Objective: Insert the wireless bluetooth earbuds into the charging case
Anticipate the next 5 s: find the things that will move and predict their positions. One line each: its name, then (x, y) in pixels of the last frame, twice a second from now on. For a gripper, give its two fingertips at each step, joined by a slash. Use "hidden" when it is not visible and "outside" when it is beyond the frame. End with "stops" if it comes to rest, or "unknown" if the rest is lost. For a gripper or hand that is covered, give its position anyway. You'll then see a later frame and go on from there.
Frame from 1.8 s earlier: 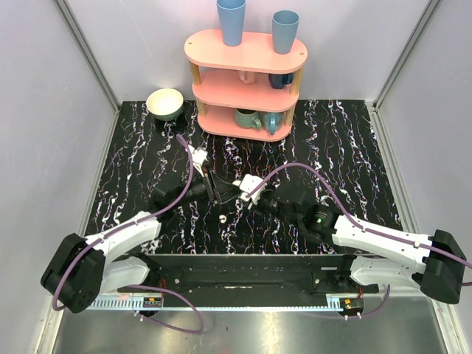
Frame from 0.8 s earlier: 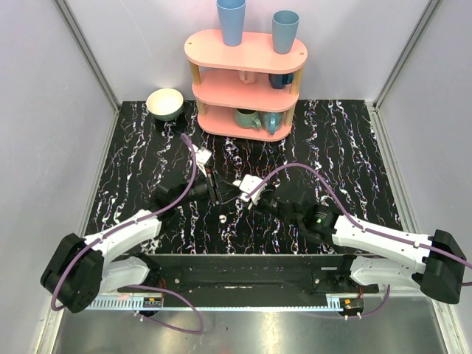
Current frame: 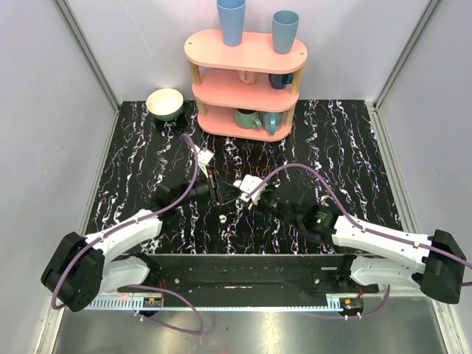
white charging case: (243, 187) (240, 185) (217, 185) (209, 185) (209, 186) (208, 187) (208, 189) (210, 191) (210, 192) (210, 194) (198, 187)
left gripper: (241, 188)/(241, 193) (242, 189)/(242, 193) (219, 186)/(221, 192) (211, 185)/(214, 192) (211, 185)/(214, 192) (210, 186)/(213, 193) (210, 188)/(213, 196) (213, 191)/(216, 198) (213, 192)/(216, 199) (213, 195)/(217, 203) (203, 188)/(207, 195)
right gripper: (244, 183)/(240, 194) (248, 180)/(243, 201) (232, 179)/(232, 190) (216, 181)/(217, 186) (211, 184)/(210, 188) (214, 188)/(213, 192) (218, 191)/(216, 195) (220, 192)/(218, 196) (219, 192)/(218, 196) (215, 188)/(214, 191) (217, 184)/(217, 188)

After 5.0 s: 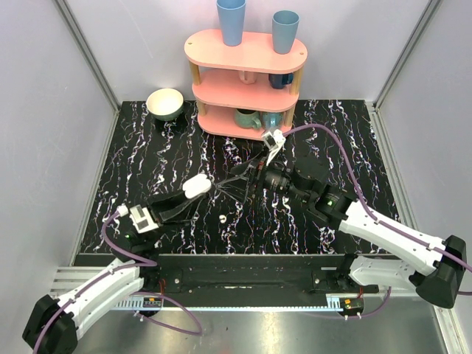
white charging case: (197, 186) (178, 183) (180, 184) (180, 184) (179, 185) (179, 185) (179, 184) (179, 184) (179, 184) (181, 184) (188, 186)
left gripper: (202, 187)/(206, 195) (182, 184)/(188, 191) (184, 185)/(189, 192) (184, 185)/(190, 192) (183, 187)/(188, 193) (183, 186)/(188, 193) (184, 186)/(189, 193) (184, 186)/(189, 192) (183, 185)/(188, 192) (185, 186)/(190, 192) (192, 187)/(196, 194)
right gripper: (217, 184)/(217, 188) (234, 176)/(233, 179) (237, 183)/(238, 196) (227, 181)/(233, 197) (220, 180)/(226, 194) (220, 181)/(226, 194) (219, 181)/(224, 191) (220, 182)/(225, 189) (222, 183)/(225, 187) (230, 178)/(233, 183) (241, 174)/(242, 178)

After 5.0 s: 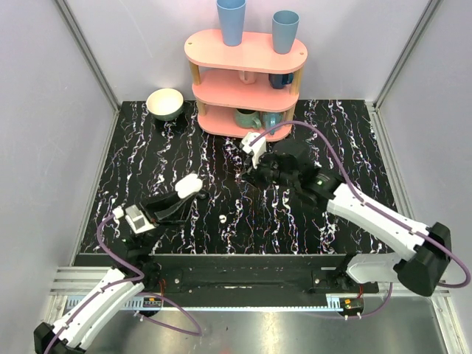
white charging case: (189, 186) (208, 197) (217, 205) (222, 208) stops
white earbud: hidden (238, 187) (234, 199) (230, 204) (224, 205) (220, 210) (216, 212) stops
left gripper: (192, 187)/(197, 194) (211, 198)/(214, 205) (219, 207)/(221, 214) (224, 210)/(225, 218) stops
right gripper: (242, 174)/(243, 178) (239, 186)/(239, 189) (235, 197)/(236, 200) (231, 202)/(232, 205) (225, 204)/(226, 207) (220, 209)/(222, 212) (216, 210)/(218, 213) stops

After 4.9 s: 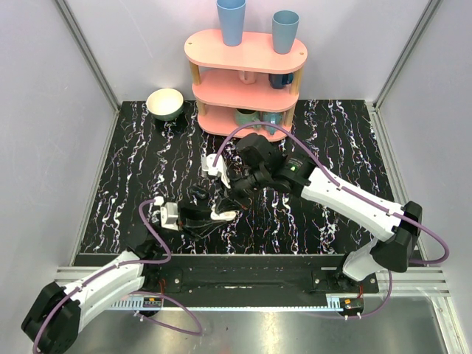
white charging case: (223, 212) (218, 208) (214, 201) (212, 200) (213, 201) (215, 205) (217, 208) (217, 209) (215, 208) stops
white earbud: (215, 212) (211, 209) (210, 205) (210, 203) (211, 205) (214, 208) (216, 211) (218, 211) (219, 211) (217, 209) (214, 207)
left gripper: (225, 214)/(226, 221) (221, 209)/(223, 217) (218, 203)/(220, 210) (217, 201)/(219, 208) (217, 203)/(220, 210) (219, 207)/(221, 214) (221, 210)/(222, 217) (221, 210)/(223, 217) (220, 209)/(222, 216) stops
right gripper: (215, 211)/(218, 214) (211, 207)/(213, 211) (210, 204)/(211, 208) (210, 202)/(212, 206) (211, 203)/(213, 207) (214, 206)/(215, 210) (216, 209)/(218, 213) (218, 210)/(220, 214) (220, 210)/(221, 215) (218, 208)/(219, 212) (214, 206)/(215, 210)

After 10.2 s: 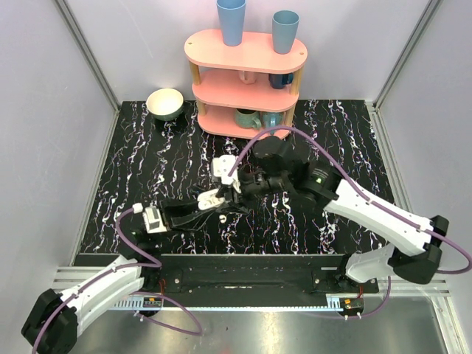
white charging case: (211, 199) (203, 192) (188, 187) (186, 187) stops
white earbud: (209, 202) (201, 195) (187, 190) (184, 190) stops
left gripper: (214, 201)/(217, 208) (206, 193)/(210, 200) (193, 189)/(197, 196) (190, 189)/(195, 195) stops
right gripper: (216, 195)/(216, 210) (226, 180)/(222, 206) (248, 166)/(234, 192) (242, 180)/(231, 201) (236, 194)/(227, 210) (233, 199)/(226, 214) (231, 201)/(226, 217) (229, 203)/(225, 219) (225, 205)/(223, 220) (224, 207)/(221, 221) (222, 209)/(220, 221)

